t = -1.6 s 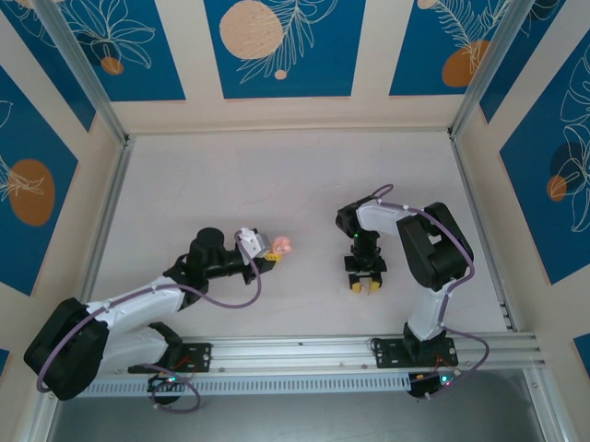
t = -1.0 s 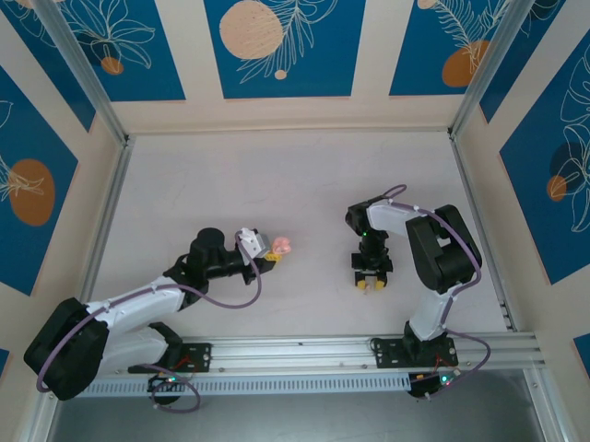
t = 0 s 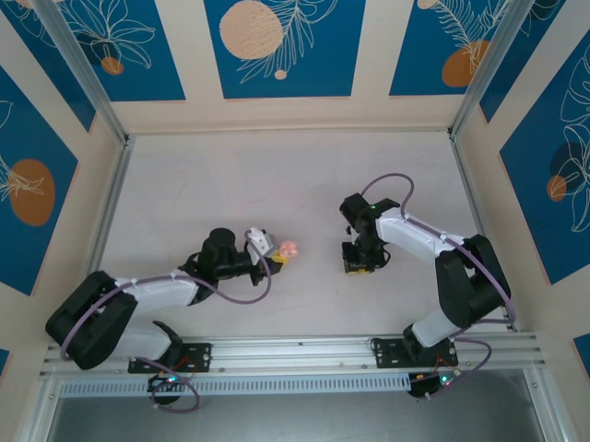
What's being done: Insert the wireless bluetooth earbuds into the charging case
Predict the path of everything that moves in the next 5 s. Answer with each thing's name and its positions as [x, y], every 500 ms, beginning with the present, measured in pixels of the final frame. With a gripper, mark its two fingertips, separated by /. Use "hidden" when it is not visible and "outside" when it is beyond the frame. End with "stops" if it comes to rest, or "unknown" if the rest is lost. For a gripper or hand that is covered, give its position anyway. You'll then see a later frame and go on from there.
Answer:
pink charging case: [289, 250] [291, 250] [293, 251] [296, 252] [297, 249] stops
robot's left gripper: [286, 255]/[288, 259] [296, 260]/[297, 264] [297, 260]/[298, 263] [297, 258]/[299, 261] [298, 254]/[300, 258] stops
robot's right gripper: [352, 272]/[358, 271] [326, 252]/[332, 250] [307, 244]/[312, 240] [305, 248]/[311, 244] [303, 249]/[308, 245] [302, 255]/[308, 249] [303, 250]/[314, 242] [307, 241]/[319, 236] [307, 242]/[317, 243] [301, 244]/[311, 244] [298, 246]/[307, 246]

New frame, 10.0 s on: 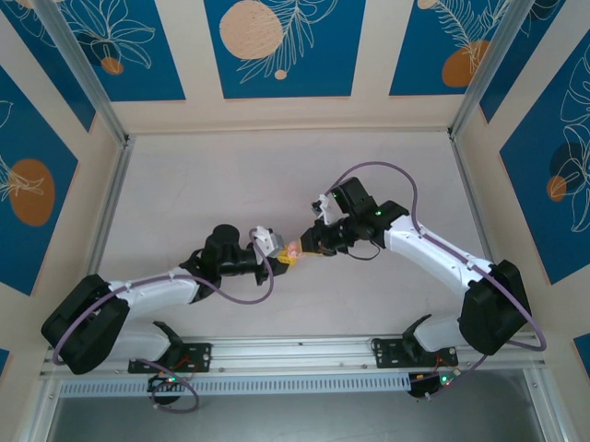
robot's right gripper: [300, 250]/[303, 251] [295, 251]/[301, 253] [295, 248]/[305, 251] [304, 238]/[312, 240] [299, 241]/[305, 243] [299, 243]/[303, 245] [305, 244]/[310, 246] [305, 233]/[310, 235] [299, 239]/[303, 241] [301, 241]/[306, 243] [299, 244]/[303, 245]

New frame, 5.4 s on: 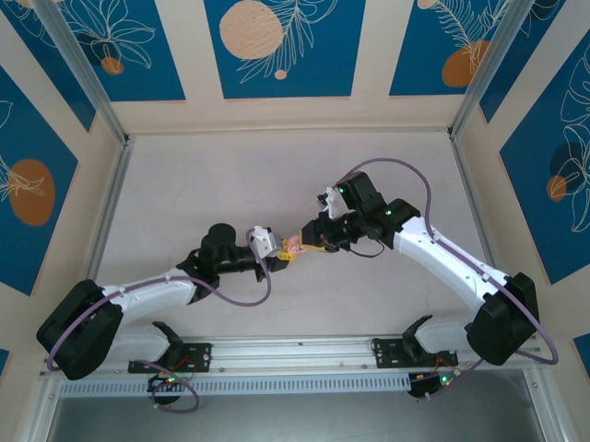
robot's left gripper: [294, 250]/[295, 254] [294, 250]/[296, 255] [294, 250]/[295, 255] [296, 251]/[297, 256] [301, 251]/[301, 256] [301, 250]/[302, 254] [302, 241]/[303, 245] [304, 243]/[308, 244] [294, 253]/[302, 254] [262, 232]/[282, 236] [180, 209]/[215, 210]
robot's right gripper: [300, 242]/[305, 244] [306, 238]/[311, 240] [301, 244]/[305, 246] [302, 238]/[314, 239] [303, 230]/[313, 225] [300, 237]/[304, 234] [322, 229]/[328, 229] [334, 227]/[342, 232] [333, 228]/[341, 234] [354, 214]/[369, 223] [380, 204]/[407, 210]

